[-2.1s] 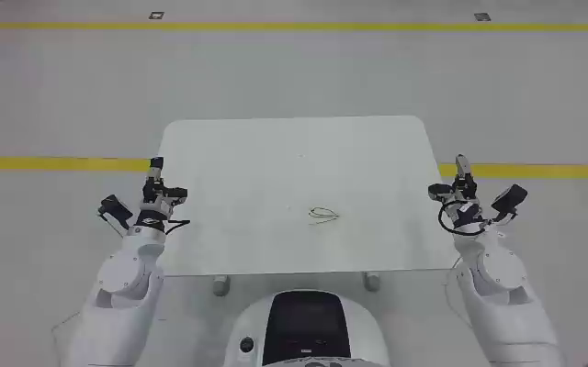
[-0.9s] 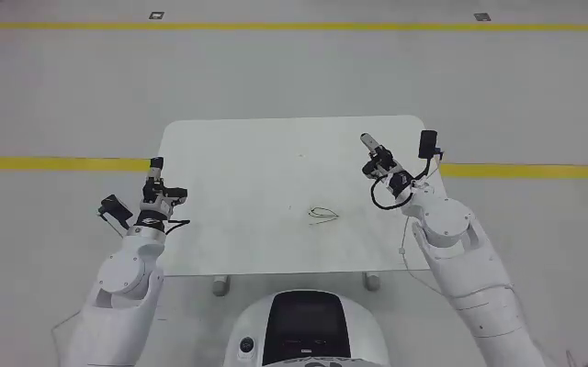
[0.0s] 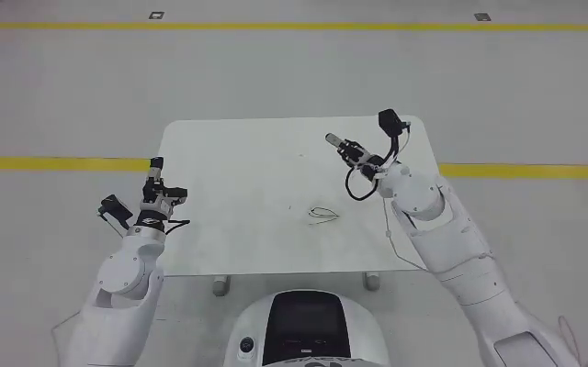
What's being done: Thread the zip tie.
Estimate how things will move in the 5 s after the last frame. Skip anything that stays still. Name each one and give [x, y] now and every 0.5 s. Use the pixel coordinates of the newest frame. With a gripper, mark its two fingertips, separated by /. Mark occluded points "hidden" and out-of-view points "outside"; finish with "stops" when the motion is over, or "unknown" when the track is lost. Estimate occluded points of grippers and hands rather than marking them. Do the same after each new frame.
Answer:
robot's right gripper: [326, 134]/[353, 155] [306, 158]/[339, 169] [287, 191]/[326, 177] [292, 200]/[329, 177] [292, 212]/[326, 185] [295, 222]/[325, 190] [298, 230]/[325, 195] [300, 229]/[326, 192] [305, 234]/[324, 192] [307, 230]/[325, 190] [315, 220]/[319, 208]

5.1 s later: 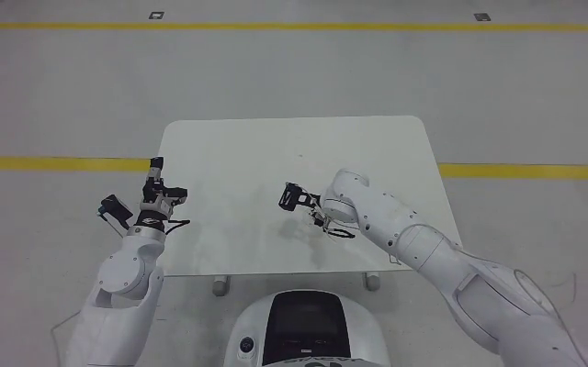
black zip tie: [323, 221] hidden hidden hidden hidden hidden hidden hidden [315, 213] [312, 209] [305, 197]
robot's right gripper: [315, 219]/[319, 208] [315, 226]/[319, 215] [315, 225]/[318, 218] [314, 232]/[318, 221] [315, 234]/[319, 222] [314, 234]/[317, 226] [315, 233]/[316, 231] [315, 226]/[315, 226] [313, 215]/[313, 215] [311, 208]/[311, 208] [300, 195]/[300, 195]

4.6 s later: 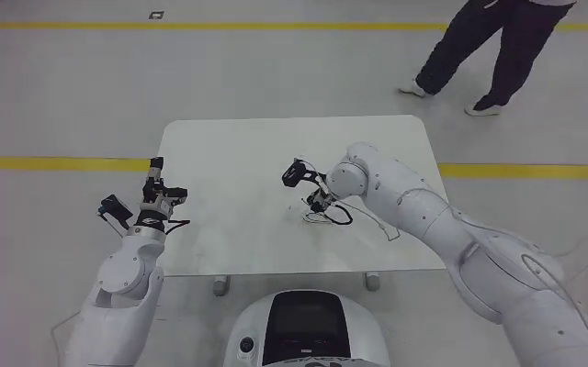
black zip tie: [311, 208] [304, 195] [297, 183] [297, 165] [298, 159] [296, 156] [295, 153] [293, 151] [291, 151] stops
robot's left gripper: [177, 190]/[156, 159] [177, 190]/[156, 159] [177, 190]/[156, 159] [177, 190]/[156, 159] [177, 190]/[156, 159] [200, 187]/[186, 157] [224, 186]/[210, 155] [236, 185]/[222, 154] [250, 181]/[239, 151] [253, 173]/[245, 146] [253, 173]/[245, 146]
robot's right gripper: [311, 208]/[311, 208] [298, 193]/[299, 192] [296, 180]/[296, 181] [298, 155]/[298, 156] [298, 155]/[298, 156] [298, 152]/[298, 152] [294, 149]/[295, 149] [294, 148]/[294, 148] [292, 146]/[292, 146] [289, 152]/[290, 152] [289, 152]/[290, 152]

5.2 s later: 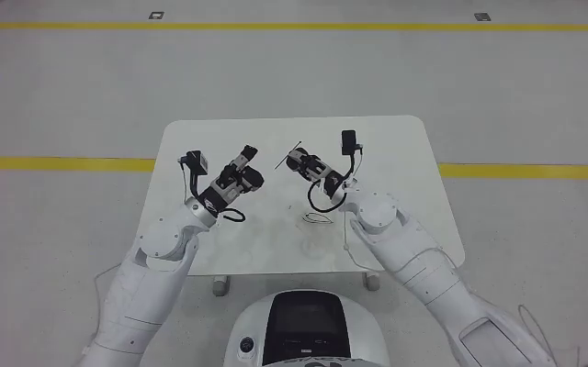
black zip tie: [288, 155] [279, 159] [281, 165] [282, 164] [282, 163] [283, 161] [281, 161] [281, 161] [280, 161] [277, 163] [276, 164]
robot's left gripper: [257, 174]/[250, 149] [264, 182]/[258, 156] [269, 178]/[260, 154] [271, 181]/[263, 157] [275, 179]/[270, 161] [275, 175]/[272, 162] [274, 171]/[271, 160] [274, 170]/[271, 161] [272, 170]/[270, 163] [272, 168]/[272, 168] [269, 169]/[269, 169]
robot's right gripper: [289, 151]/[289, 152] [280, 155]/[280, 155] [282, 162]/[282, 162] [284, 161]/[284, 161] [285, 161]/[285, 161] [284, 159]/[284, 159] [282, 158]/[282, 159] [282, 158]/[283, 158] [280, 159]/[281, 160] [282, 161]/[282, 162] [291, 148]/[298, 173]

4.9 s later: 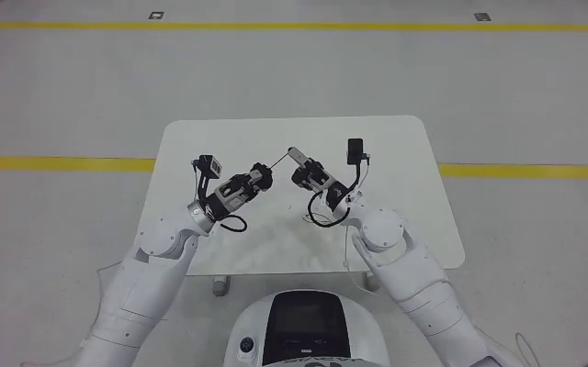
black zip tie: [276, 163] [275, 169] [266, 182] [263, 187] [262, 196] [263, 206] [262, 210] stops
robot's left gripper: [269, 169]/[269, 169] [267, 177]/[266, 177] [258, 186]/[257, 186] [246, 190]/[246, 190] [246, 205]/[245, 204] [249, 213]/[249, 213] stops
robot's right gripper: [291, 148]/[297, 171] [300, 146]/[299, 175] [299, 154]/[296, 186] [307, 156]/[292, 195] [304, 163]/[292, 202] [298, 169]/[286, 208] [282, 187]/[279, 209] [277, 202]/[277, 209] stops

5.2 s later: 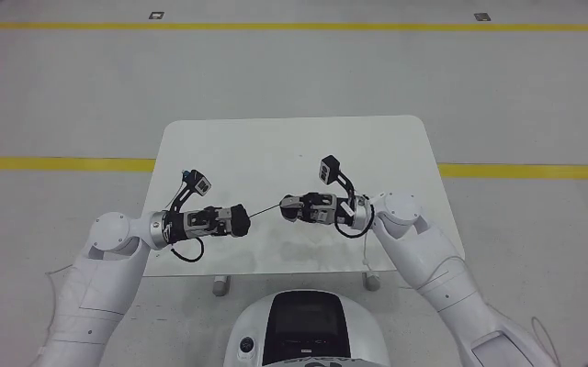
black zip tie: [264, 210] [263, 205] [257, 207] [252, 209] stops
robot's left gripper: [248, 222]/[242, 211] [247, 222]/[235, 204] [253, 218]/[235, 198] [256, 216]/[238, 194] [258, 216]/[246, 199] [260, 214]/[254, 205] [259, 212]/[255, 205] stops
robot's right gripper: [279, 203]/[279, 204] [278, 199]/[278, 199] [272, 197]/[272, 198] [265, 204]/[265, 205] [266, 206]/[266, 207] [266, 206]/[266, 207] [264, 207]/[264, 208] stops

